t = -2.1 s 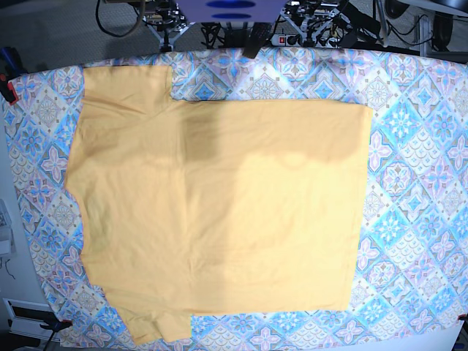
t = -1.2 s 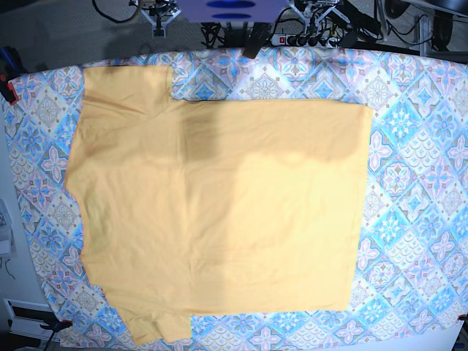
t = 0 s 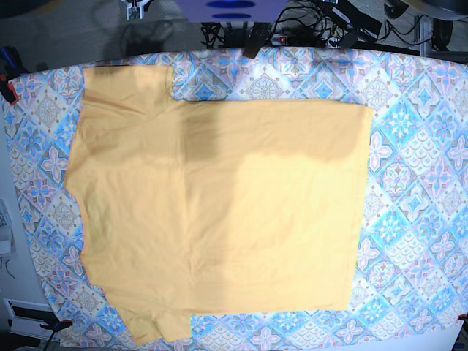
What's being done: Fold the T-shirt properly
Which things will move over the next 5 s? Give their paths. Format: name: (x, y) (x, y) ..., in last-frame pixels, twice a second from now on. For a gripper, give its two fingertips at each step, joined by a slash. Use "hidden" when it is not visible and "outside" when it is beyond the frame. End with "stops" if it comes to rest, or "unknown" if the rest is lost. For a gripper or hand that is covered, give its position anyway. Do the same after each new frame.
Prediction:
robot's left gripper: outside (325, 16)/(325, 16) (333, 53)/(332, 53) (339, 80)/(338, 80) (362, 106)/(354, 113) (351, 95)/(343, 106) (348, 101)/(342, 112) (344, 108)/(343, 111) (345, 103)/(344, 103) stops
robot's right gripper: (145, 4)/(145, 4) (138, 20)/(138, 20) (115, 40)/(115, 40) (111, 60)/(111, 60) (110, 64)/(110, 64) (110, 70)/(110, 70) (110, 70)/(110, 70) (110, 69)/(110, 69) (96, 61)/(94, 61) (91, 83)/(81, 82) (94, 86)/(83, 85)

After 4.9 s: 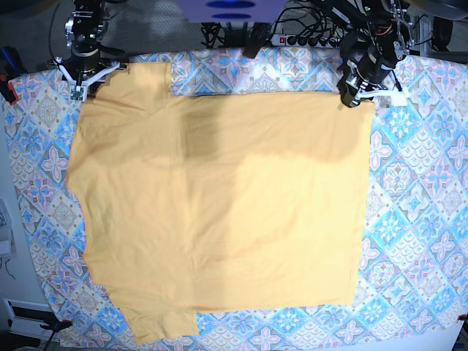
yellow T-shirt: (216, 197) (216, 197) (216, 197) (216, 197) (216, 197) (216, 197) (216, 196) (218, 193) (220, 192) (221, 200) (222, 218)
robot's left gripper: (345, 102)/(345, 102) (345, 102)/(345, 103) (345, 103)/(345, 103) (345, 103)/(345, 103) (345, 103)/(345, 103) (345, 103)/(345, 103) (345, 99)/(345, 99) (347, 98)/(347, 98) (352, 95)/(351, 95) (358, 121)/(358, 121) (363, 162)/(362, 162)
robot's right gripper: (94, 84)/(83, 83) (82, 86)/(71, 84) (89, 76)/(79, 73) (96, 75)/(85, 72) (101, 75)/(90, 73) (102, 74)/(102, 74) (96, 73)/(95, 73) (100, 71)/(100, 71) (104, 77)/(104, 77) (101, 108)/(100, 108) (95, 170)/(94, 170)

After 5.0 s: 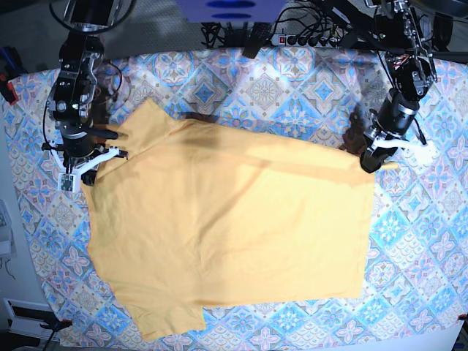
yellow T-shirt: (222, 218) (222, 231) stops
robot's left gripper: (363, 162)/(362, 162) (365, 186)/(365, 186) (362, 199)/(362, 199) (363, 193)/(363, 194) (366, 185)/(359, 197) (363, 160)/(355, 171) (348, 146)/(342, 158) (349, 150)/(346, 163) (349, 158)/(349, 159) stops
robot's right gripper: (95, 170)/(94, 170) (99, 201)/(98, 200) (121, 224)/(121, 224) (119, 247)/(119, 247) (121, 239)/(116, 238) (119, 195)/(111, 194) (119, 178)/(111, 178) (119, 180)/(111, 179) (103, 165)/(93, 164) (106, 164)/(95, 151) (107, 168)/(100, 153)

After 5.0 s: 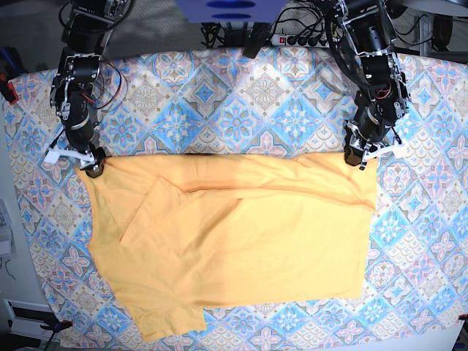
yellow T-shirt: (222, 233) (222, 233) (221, 200) (217, 175) (214, 156) stops
robot's left gripper: (349, 158)/(349, 159) (348, 156)/(348, 156) (355, 130)/(355, 130) (355, 100)/(355, 101) (353, 77)/(353, 77) (348, 70)/(345, 78) (351, 89)/(348, 96) (368, 130)/(365, 137) (381, 179)/(377, 186) (384, 211)/(379, 218) (370, 199)/(364, 207)
robot's right gripper: (107, 168)/(100, 153) (111, 170)/(110, 168) (97, 136)/(97, 136) (87, 102)/(86, 102) (84, 84)/(83, 83) (82, 87)/(79, 82) (63, 77)/(60, 70) (52, 130)/(49, 124) (93, 189)/(87, 184) (109, 192)/(103, 187) (108, 193)/(102, 188)

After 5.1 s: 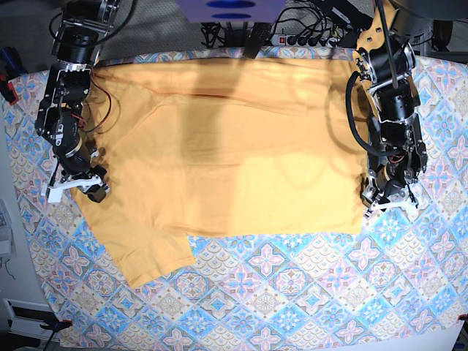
robot's left gripper: (371, 196)/(366, 204) (358, 197)/(352, 204) (347, 199)/(347, 199) (356, 192)/(355, 192) (356, 185)/(355, 186) (354, 184)/(353, 184) stops
robot's right gripper: (108, 193)/(102, 188) (110, 194)/(104, 189) (109, 194)/(103, 189) (102, 218)/(93, 216) (98, 211)/(86, 210) (103, 197)/(94, 197) (102, 201)/(101, 201) (95, 217)/(94, 217) (86, 207)/(70, 202) (96, 200)/(79, 199) (102, 196)/(100, 196)

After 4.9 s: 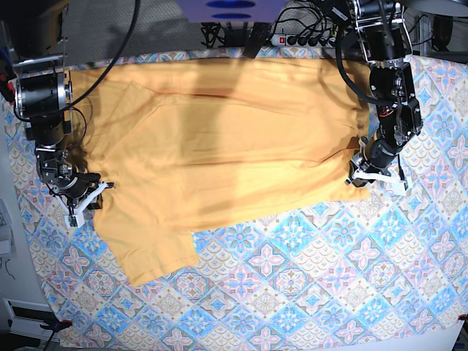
yellow T-shirt: (208, 146) (207, 144) (206, 140) (205, 127) (202, 119) (196, 117) (187, 118) (168, 121) stops
robot's left gripper: (353, 181)/(353, 181) (353, 181)/(353, 181) (356, 185)/(356, 185) (365, 161)/(364, 161) (367, 140)/(366, 140) (364, 119)/(363, 119) (360, 100)/(353, 103) (360, 100)/(353, 104) (352, 134)/(345, 138) (314, 140)/(306, 143) (313, 139)/(305, 142)
robot's right gripper: (103, 195)/(99, 196) (102, 193)/(100, 193) (83, 191)/(81, 191) (68, 172)/(66, 172) (64, 155)/(63, 156) (67, 153)/(65, 153) (71, 152)/(69, 152) (52, 165)/(44, 163) (48, 160)/(40, 158) (49, 158)/(42, 156) (41, 163)/(33, 160)

